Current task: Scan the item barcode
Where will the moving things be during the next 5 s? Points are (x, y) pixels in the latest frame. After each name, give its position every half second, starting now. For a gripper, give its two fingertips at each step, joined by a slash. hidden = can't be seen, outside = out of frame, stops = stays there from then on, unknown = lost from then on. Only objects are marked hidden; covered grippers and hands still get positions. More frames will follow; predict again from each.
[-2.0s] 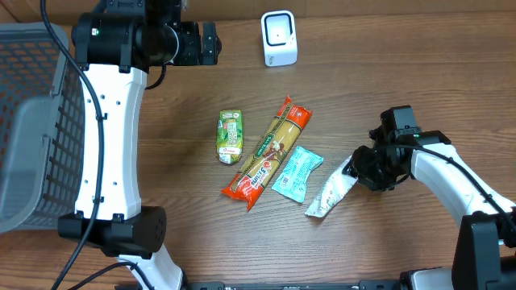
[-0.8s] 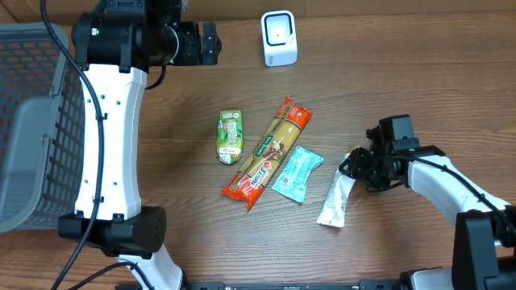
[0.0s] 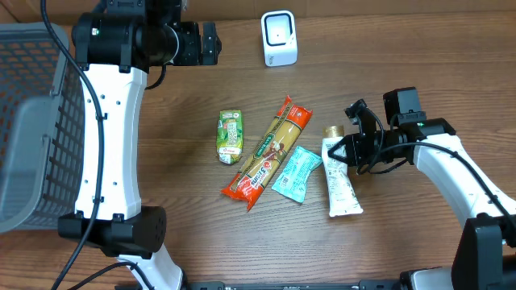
white tube with gold cap: (340, 172) (341, 180) (339, 184) (339, 184) (339, 184) (337, 178) (336, 153) (344, 135) (357, 138) stops
robot's right gripper: (332, 157)/(334, 157) (328, 168)/(343, 165) (337, 184)/(359, 183) (332, 200)/(354, 201) (332, 199)/(354, 201) (338, 193)/(338, 193) (339, 170)/(339, 170) (343, 147)/(344, 147) (358, 153)/(363, 153) (347, 155)/(377, 154) (353, 162)/(373, 164)

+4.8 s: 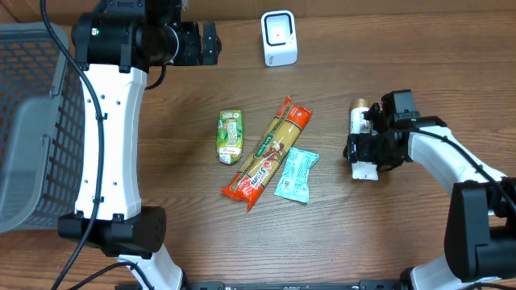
white tube with gold cap: (363, 140) (358, 139) (359, 139) (377, 73) (369, 34) (324, 47) (322, 39) (310, 23) (294, 8) (294, 12) (294, 17)
robot's right gripper: (347, 160)/(375, 160) (355, 160)/(365, 162) (359, 156)/(359, 157) (378, 94)/(378, 94) (364, 63)/(364, 63) (321, 79)/(321, 79) (332, 70)/(332, 70) (318, 44)/(318, 44) (319, 29)/(319, 29) (323, 33)/(323, 33) (310, 27)/(310, 27)

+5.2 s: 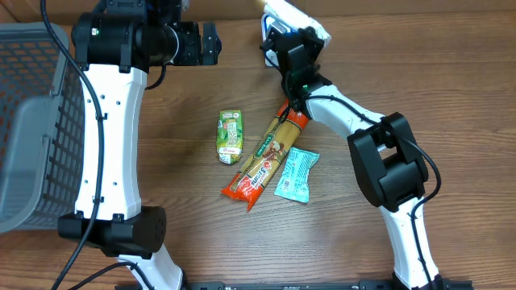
white tube with gold cap: (294, 19) (354, 74) (413, 129) (426, 143) stops
teal packet: (296, 175) (296, 175) (296, 175) (296, 175) (296, 175) (295, 175) (297, 170) (301, 164) (300, 164) (303, 166) (326, 167)
robot's right gripper: (314, 33)/(314, 33) (396, 60)/(396, 60) (411, 131)/(412, 134) (384, 101)/(415, 127) (304, 140)/(325, 133) (309, 165)/(326, 154) (334, 175)/(362, 175) (327, 167)/(353, 174) (315, 161)/(334, 165) (319, 173)/(319, 173) (349, 167)/(358, 167)

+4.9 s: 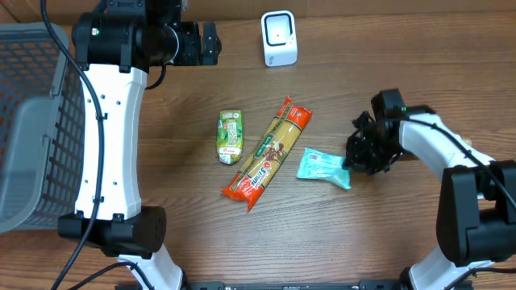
teal packet: (324, 168) (333, 165) (331, 166) (327, 155) (325, 124) (330, 96) (339, 69) (324, 2) hidden hidden (287, 9)
robot's right gripper: (347, 171)/(347, 171) (338, 164)/(367, 164) (339, 169)/(357, 172) (336, 164)/(336, 164) (334, 113)/(334, 113) (343, 114)/(343, 114) (359, 65)/(359, 65) outside outside (287, 4)/(287, 4) (287, 8)/(287, 8)

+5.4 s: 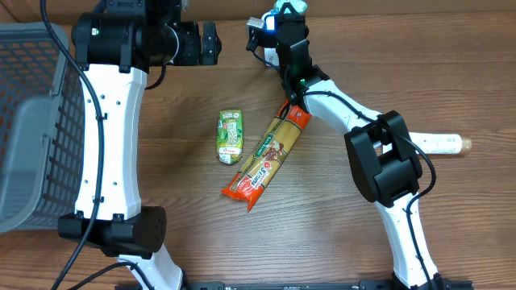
teal packet: (289, 7) (326, 31) (380, 66) (433, 105) (441, 114) stops
spaghetti pack with red ends: (268, 153) (268, 153) (268, 153) (268, 153) (268, 153) (268, 153) (268, 153) (267, 152) (264, 151) (287, 158) (300, 163)
robot's right gripper: (289, 7)/(289, 7) (309, 12)/(309, 12) (414, 72)/(415, 72) (438, 107)/(464, 111) (398, 63)/(427, 75) (282, 114)/(315, 125) (260, 147)/(289, 158) (257, 146)/(278, 156) (268, 152)/(271, 153) (332, 147)/(341, 148) (290, 144)/(314, 132)

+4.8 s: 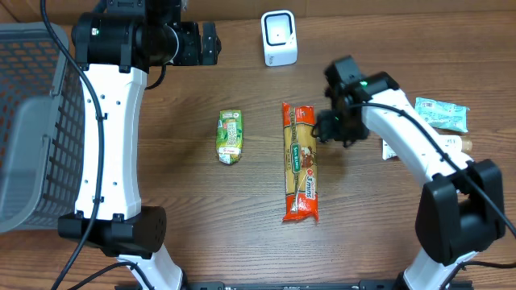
spaghetti pack with red ends: (300, 163) (300, 163) (302, 163) (305, 163) (288, 162) (293, 162) (304, 162) (303, 162) (301, 156) (303, 132) (314, 89)
robot's right gripper: (322, 140)/(345, 136) (281, 167)/(301, 153) (293, 181)/(311, 167) (306, 174)/(309, 172) (286, 174)/(287, 173) (307, 171)/(309, 171) (316, 162)/(340, 163) (292, 186)/(319, 175) (305, 188)/(307, 187) (301, 142)/(303, 141) (307, 116)/(308, 115)

